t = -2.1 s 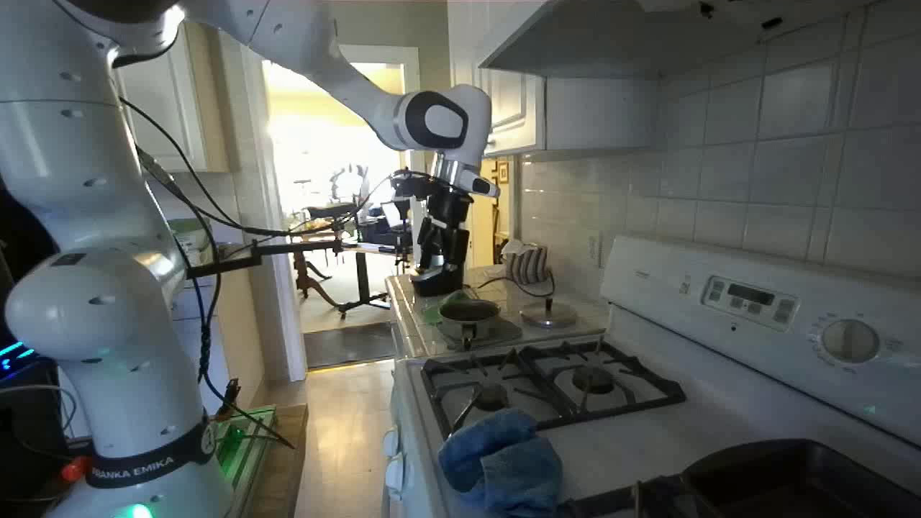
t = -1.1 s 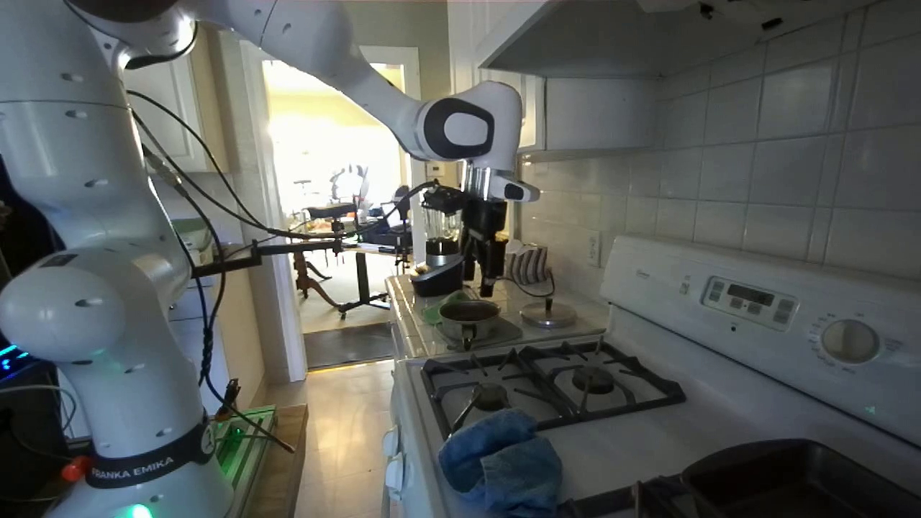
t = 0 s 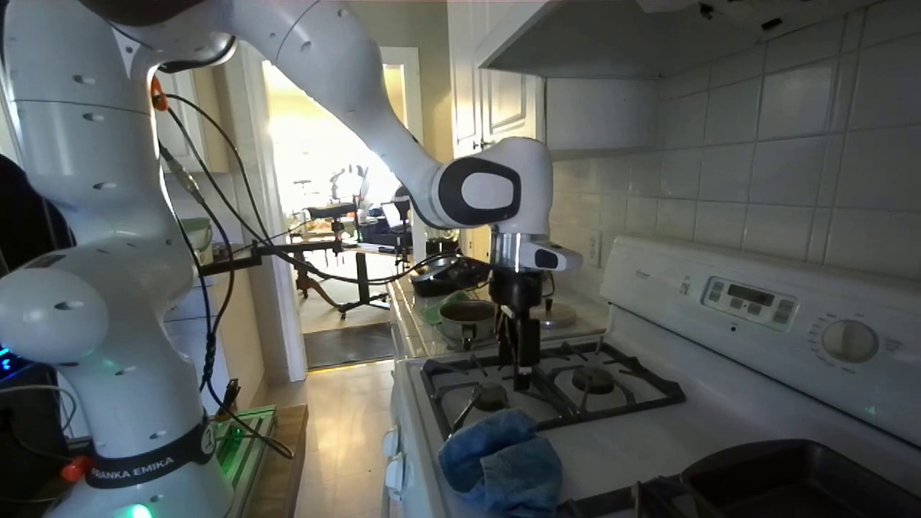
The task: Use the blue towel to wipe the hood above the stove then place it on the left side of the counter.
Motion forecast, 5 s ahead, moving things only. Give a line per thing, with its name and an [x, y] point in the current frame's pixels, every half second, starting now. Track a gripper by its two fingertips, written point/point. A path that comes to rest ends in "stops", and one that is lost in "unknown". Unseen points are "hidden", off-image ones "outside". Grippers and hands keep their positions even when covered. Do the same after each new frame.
blue towel: [501, 463] [501, 463] [501, 464] [501, 466] [505, 440] [509, 411] [507, 360] [495, 322] [500, 268] [509, 208] [516, 153]
gripper: [521, 388]/[506, 366] [511, 425]/[497, 398] [522, 447]/[507, 419] [529, 463]/[516, 441] [521, 448]/[518, 441] [529, 396]/[527, 393] [527, 338]/[526, 336] [511, 300]/[510, 298] [515, 241]/[514, 240] [521, 177]/[521, 177] [519, 124]/[520, 124]

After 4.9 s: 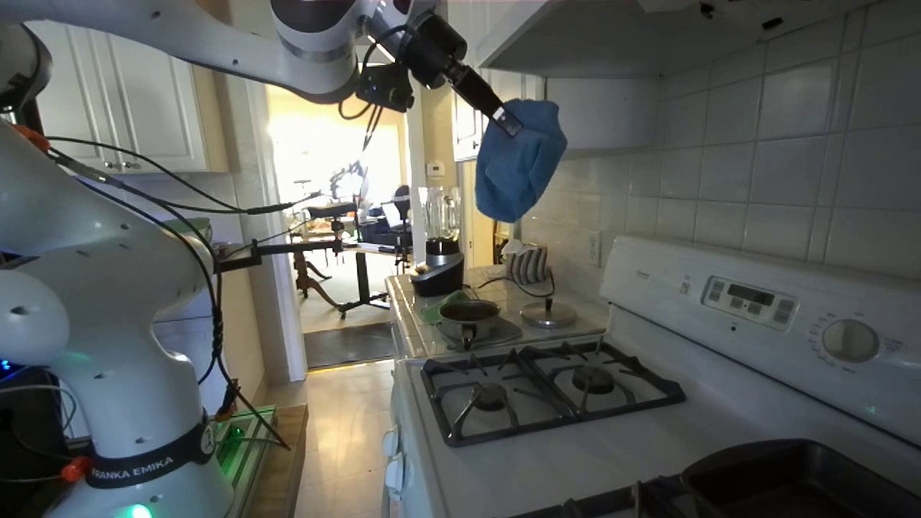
blue towel: [517, 157] [514, 125] [511, 93] [508, 62] [508, 38] [509, 23] [501, 29] [492, 40] [488, 60] [479, 65] [481, 76]
gripper: [520, 131]/[521, 131] [511, 88]/[513, 89] [503, 48]/[506, 49] [506, 24]/[509, 25] outside outside outside [488, 9]/[487, 12] [483, 32]/[482, 34] [474, 42]/[472, 45] [476, 62]/[474, 65]

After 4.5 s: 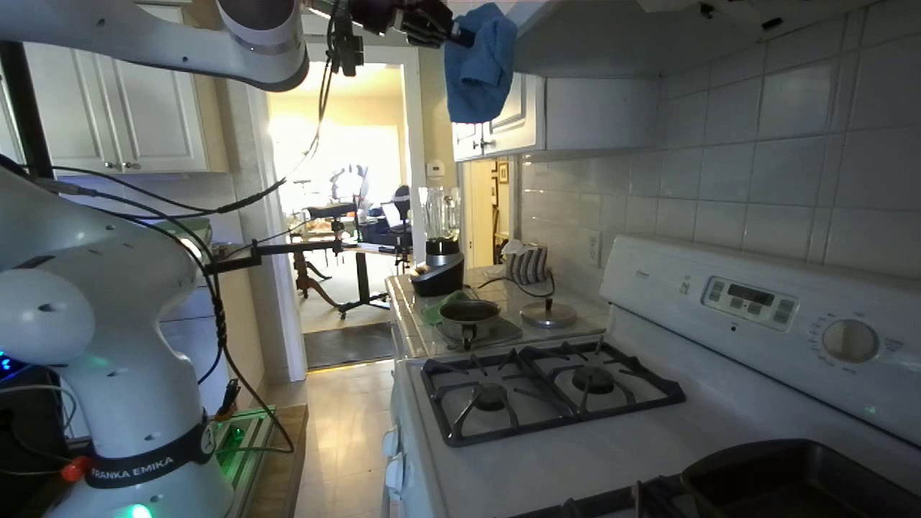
blue towel: [479, 65] [481, 76] [482, 86] [484, 80] [485, 61] [490, 31] [502, 13] [512, 5] [513, 0] hidden [510, 3]
gripper: [475, 41]/[473, 44] [476, 62]/[473, 64] [480, 63]/[477, 66] [482, 56]/[479, 58] [489, 28]/[486, 31] outside outside outside outside outside outside

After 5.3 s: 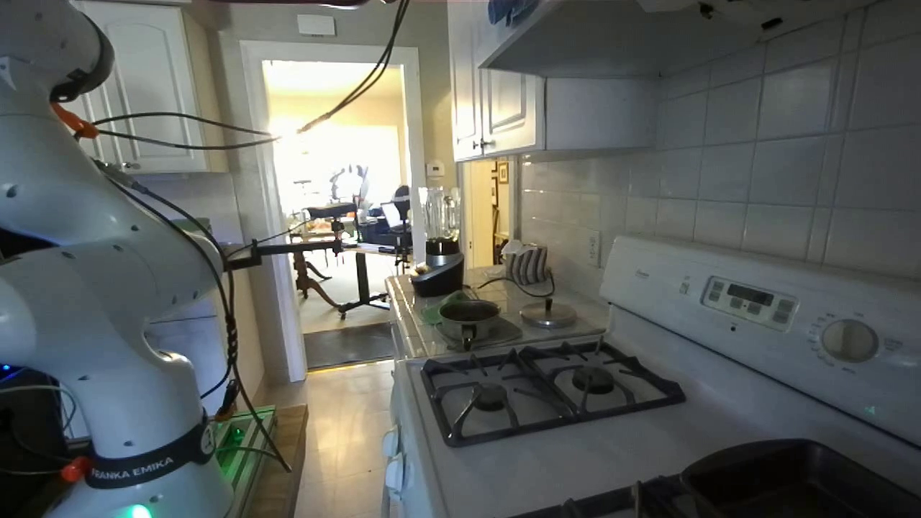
blue towel: [508, 4] [505, 6] [506, 14] [507, 24] [506, 58] [505, 93] [505, 125] [516, 138] [517, 177] [523, 229] [531, 267]
gripper: outside outside outside outside [501, 18]/[497, 22] [486, 98]/[483, 99] [508, 90]/[504, 93] [524, 100]/[522, 103] [525, 143]/[523, 145] [535, 199]/[532, 200] [547, 234]/[544, 234]

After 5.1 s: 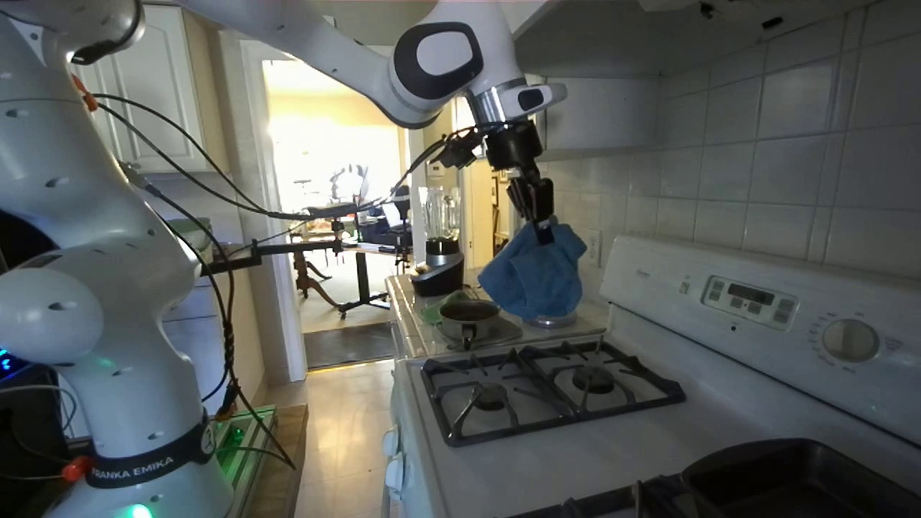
blue towel: [534, 275] [543, 302] [552, 330] [561, 352] [571, 370] [580, 398] [587, 419] stops
gripper: [548, 243]/[545, 242] [557, 273]/[554, 271] [566, 301]/[563, 299] [576, 322]/[573, 319] [584, 335]/[581, 332] [589, 340]/[584, 335] [598, 341]/[580, 326] [596, 332]/[575, 313] [583, 319]/[565, 301] [574, 339]/[557, 320] [575, 371]/[558, 347]

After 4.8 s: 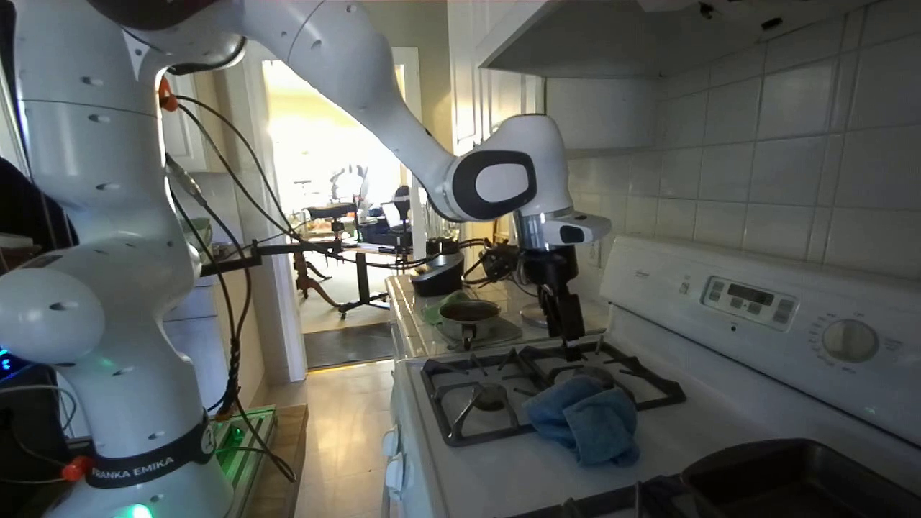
blue towel: [587, 419] [587, 419] [587, 420] [587, 423] [588, 423] [590, 414] [581, 383] [554, 348] [529, 319] [516, 308] [508, 303]
gripper: [574, 360]/[557, 338] [576, 387]/[560, 361] [576, 407]/[559, 379] [581, 418]/[565, 389] [582, 420]/[572, 402] [583, 397]/[580, 394] [577, 363]/[575, 360] [547, 322]/[544, 320] [527, 302]/[523, 300] [516, 295]/[512, 295] [508, 291]/[504, 291]

